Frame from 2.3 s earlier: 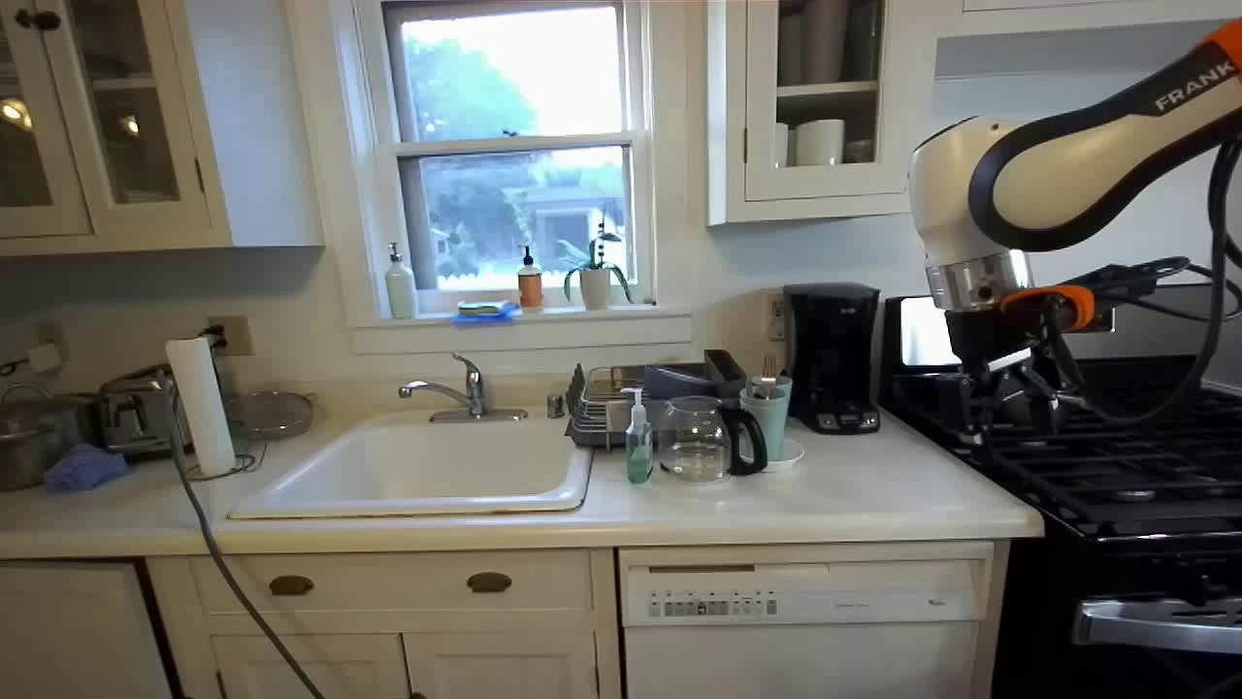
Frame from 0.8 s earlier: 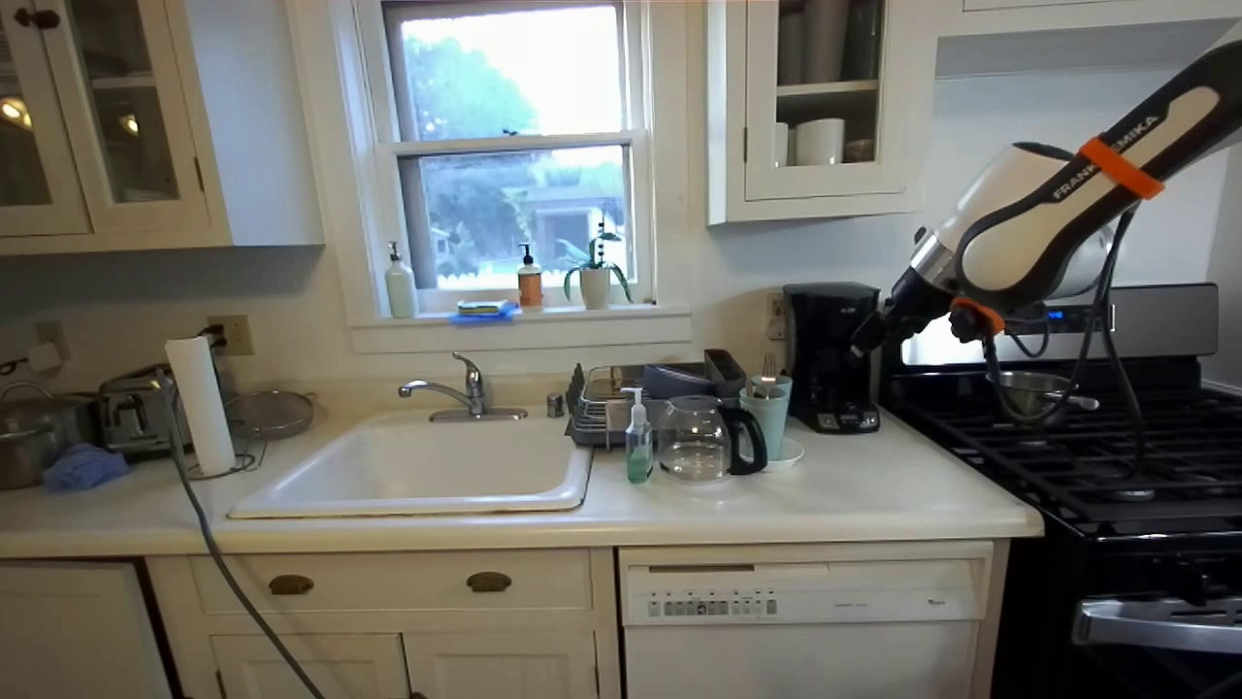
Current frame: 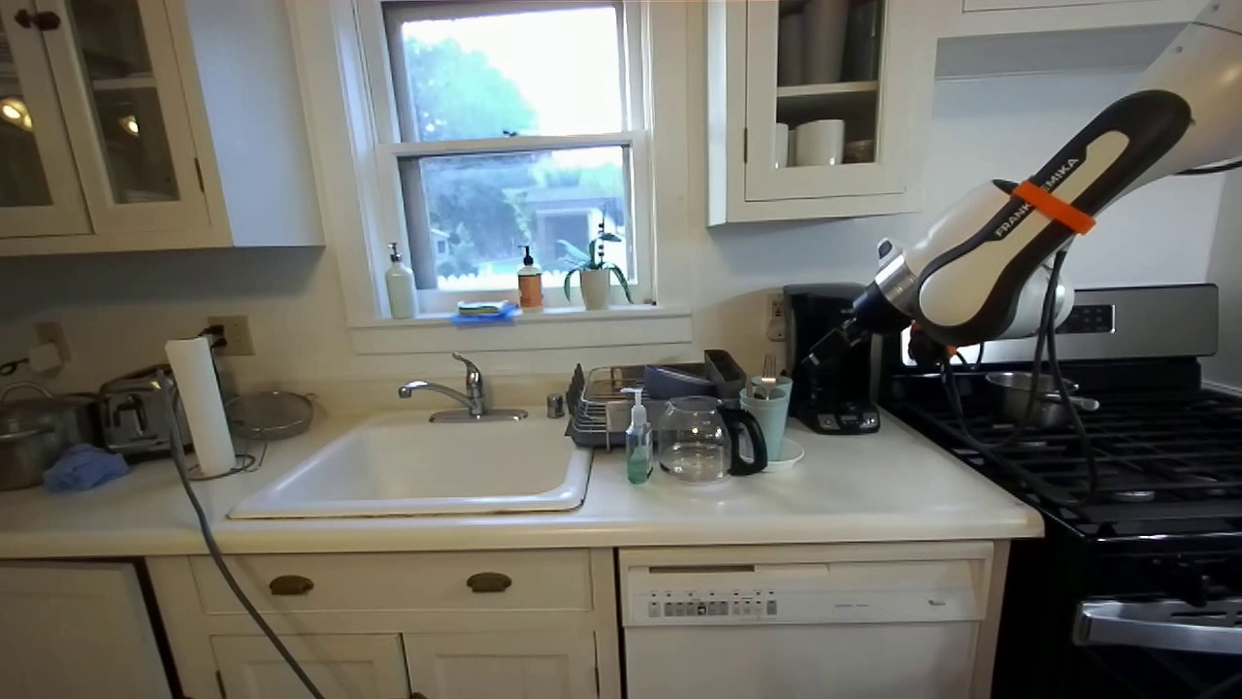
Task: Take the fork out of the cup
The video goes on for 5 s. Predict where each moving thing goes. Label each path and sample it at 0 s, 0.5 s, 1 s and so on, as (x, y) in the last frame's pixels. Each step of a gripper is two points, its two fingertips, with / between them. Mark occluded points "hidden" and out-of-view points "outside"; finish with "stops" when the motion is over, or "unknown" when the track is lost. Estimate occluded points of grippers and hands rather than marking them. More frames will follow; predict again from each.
metal fork: (767, 400) (767, 400) (767, 400) (767, 400) (767, 400) (767, 400) (767, 400) (767, 399) (767, 396) (767, 381) (772, 367)
gripper: (833, 350)/(805, 366) (823, 347)/(798, 361) (859, 361)/(837, 371) (834, 362)/(814, 369) (802, 359)/(784, 365) (787, 359)/(769, 365) (777, 368)/(765, 373) (768, 369)/(766, 370) (766, 364)/(766, 364) (764, 347)/(764, 347) (775, 337)/(774, 337)

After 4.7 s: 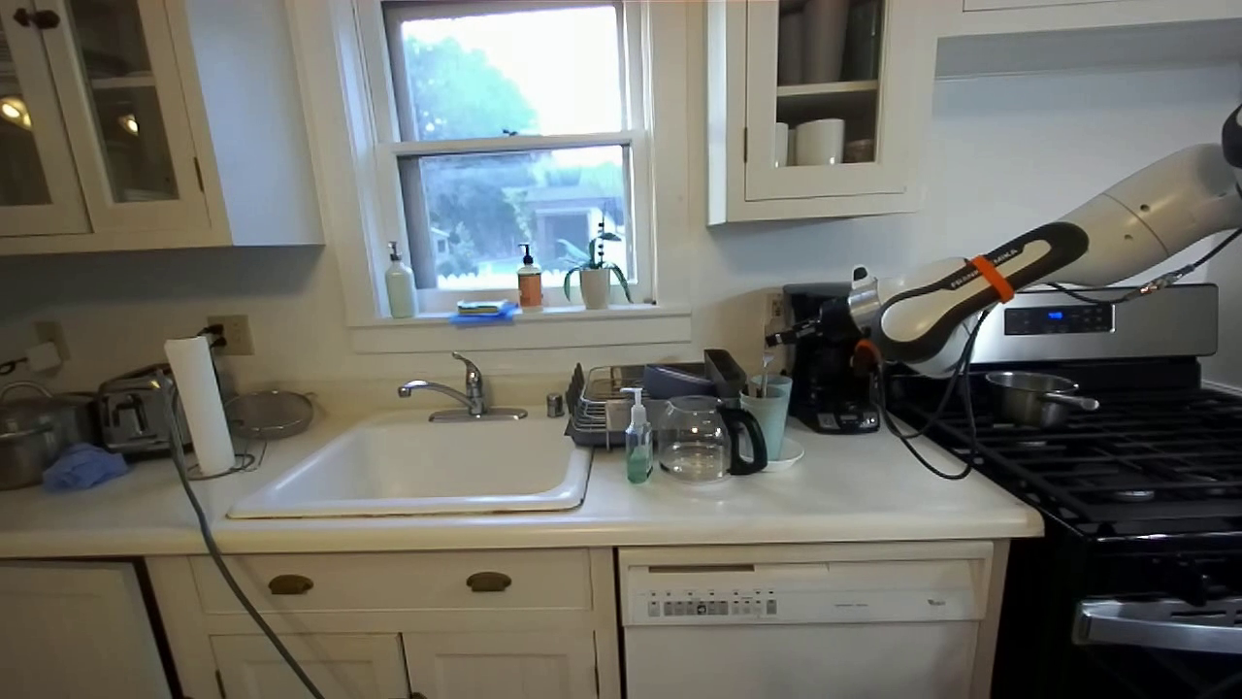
metal fork: (767, 375) (775, 363) (784, 351) (812, 369) (841, 386) (867, 403) (864, 412) (862, 414) (852, 414) (842, 422) (819, 456)
gripper: (767, 342)/(767, 342) (779, 331)/(778, 331) (796, 305)/(796, 305) (822, 293)/(822, 292) (858, 330)/(858, 330) (886, 380)/(885, 379) (883, 387)/(883, 387) (882, 390)/(881, 389) (871, 389)/(870, 389) (862, 395)/(861, 395) (865, 403)/(852, 397)

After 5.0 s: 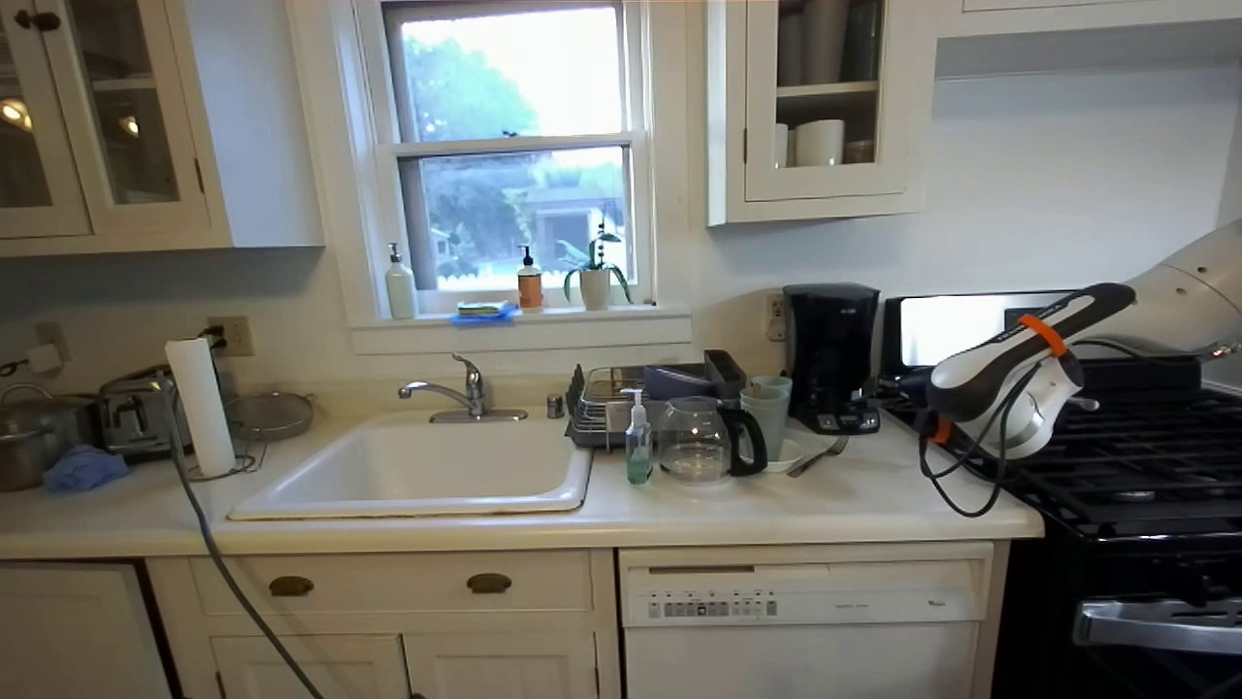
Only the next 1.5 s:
gripper: (865, 403)/(852, 397) (869, 408)/(847, 399) (890, 401)/(859, 389) (899, 375)/(867, 369)

